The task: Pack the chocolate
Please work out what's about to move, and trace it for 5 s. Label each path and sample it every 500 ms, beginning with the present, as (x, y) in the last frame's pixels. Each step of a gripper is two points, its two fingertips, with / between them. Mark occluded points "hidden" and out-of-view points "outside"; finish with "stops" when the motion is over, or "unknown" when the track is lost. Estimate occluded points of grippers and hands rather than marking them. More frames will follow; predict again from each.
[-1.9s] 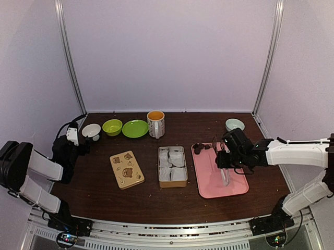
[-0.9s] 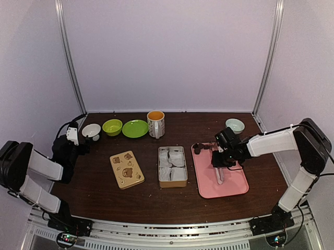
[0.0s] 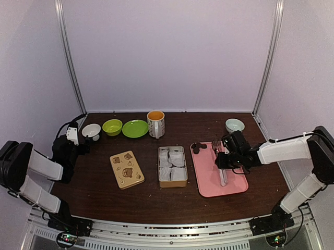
metal tongs: (220, 162) (217, 156) (200, 158) (195, 164) (195, 167) (193, 165) (193, 163) (203, 161) (207, 162) (206, 165) (206, 166)
tan chocolate: (216, 145) (211, 134) (188, 138) (182, 146) (180, 151) (179, 150) (175, 154) stops
robot's right gripper: (216, 161)/(222, 162) (213, 158)/(218, 158) (197, 161)/(202, 159) (192, 169)/(197, 166) (191, 170)/(196, 167) (188, 168)/(195, 164) (187, 166)/(195, 162) (204, 158)/(212, 157) (202, 163)/(211, 161) (200, 166)/(209, 164) (202, 167)/(209, 165)

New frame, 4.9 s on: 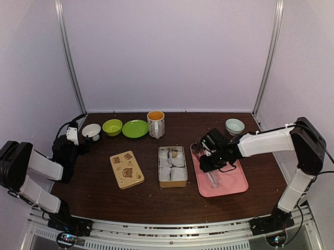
metal tongs: (206, 166) (207, 166) (199, 163) (186, 164) (183, 169) (183, 168) (187, 165) (206, 161) (212, 161) stops
round dark chocolate: (196, 151) (197, 149) (185, 144) (169, 148) (166, 155) (165, 156) (164, 159) stops
robot's right gripper: (201, 167)/(209, 165) (203, 166)/(210, 165) (195, 164)/(201, 162) (180, 168)/(185, 164) (179, 173)/(185, 169) (179, 172)/(186, 167) (183, 167)/(190, 163) (202, 160)/(210, 158) (209, 160)/(217, 159) (207, 162)/(215, 162) (205, 162)/(213, 161)

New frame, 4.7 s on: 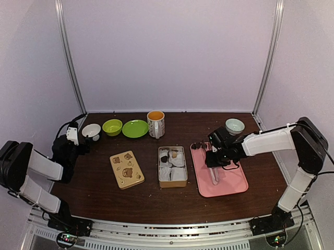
metal tongs: (210, 162) (210, 163) (211, 161) (210, 162) (209, 161) (208, 161) (208, 161) (206, 163) (199, 167) (194, 173) (192, 181)
dark chocolate: (204, 146) (204, 146) (204, 145) (204, 145) (204, 145) (203, 145) (203, 145) (197, 146) (185, 150) (176, 159) (172, 168)
robot's right gripper: (206, 162)/(214, 161) (206, 162)/(212, 161) (207, 160)/(213, 160) (205, 160)/(212, 160) (206, 161)/(213, 161) (204, 161)/(211, 161) (204, 161)/(210, 161) (203, 163)/(208, 162) (195, 167)/(199, 165) (191, 178)/(195, 175) (189, 186)/(193, 181)

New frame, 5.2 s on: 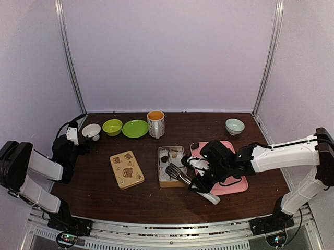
metal tongs: (192, 184) (190, 183) (193, 177) (204, 169) (211, 164) (208, 162) (205, 160) (206, 161) (208, 162) (210, 163) (210, 164)
dark chocolate: (172, 171) (167, 174) (165, 178) stops
robot's right gripper: (189, 189)/(193, 184) (186, 191)/(190, 185) (186, 189)/(191, 183) (200, 171)/(207, 167) (206, 167)/(214, 165) (203, 162)/(211, 161) (200, 160)/(208, 160) (199, 161)/(207, 161) (202, 160)/(209, 160) (208, 163)/(214, 163) (207, 165)/(213, 164)

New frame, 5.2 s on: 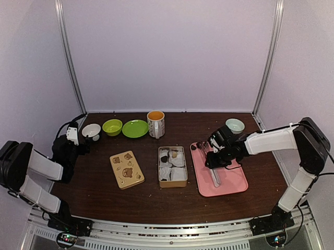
metal tongs: (210, 164) (209, 163) (207, 162) (206, 161) (205, 160) (205, 160) (206, 162) (203, 166) (202, 173) (204, 182) (205, 186)
dark chocolate: (199, 145) (199, 145) (199, 145) (199, 145) (200, 145) (200, 145) (198, 146) (190, 148) (184, 155) (186, 165) (186, 171)
robot's right gripper: (206, 164)/(213, 163) (204, 163)/(211, 163) (203, 163)/(209, 162) (202, 162)/(208, 161) (201, 162)/(208, 160) (202, 161)/(208, 160) (207, 162)/(212, 161) (199, 169)/(203, 166) (199, 177)/(203, 174) (201, 187)/(205, 183) (202, 192)/(205, 188)

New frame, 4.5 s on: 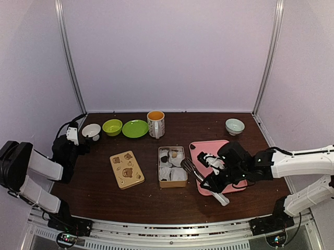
metal tongs: (204, 181) (205, 186) (204, 185) (212, 174) (224, 159) (222, 163) (219, 164) (217, 166) stops
dark chocolate: (186, 165) (186, 171) (181, 174) (176, 179) stops
robot's right gripper: (201, 186)/(205, 182) (202, 192)/(205, 188) (200, 193)/(205, 187) (209, 176)/(216, 171) (219, 157)/(227, 155) (217, 163)/(225, 162) (214, 166)/(222, 165) (206, 165)/(224, 162) (207, 158)/(226, 156) (205, 156)/(224, 154) (205, 159)/(224, 154)

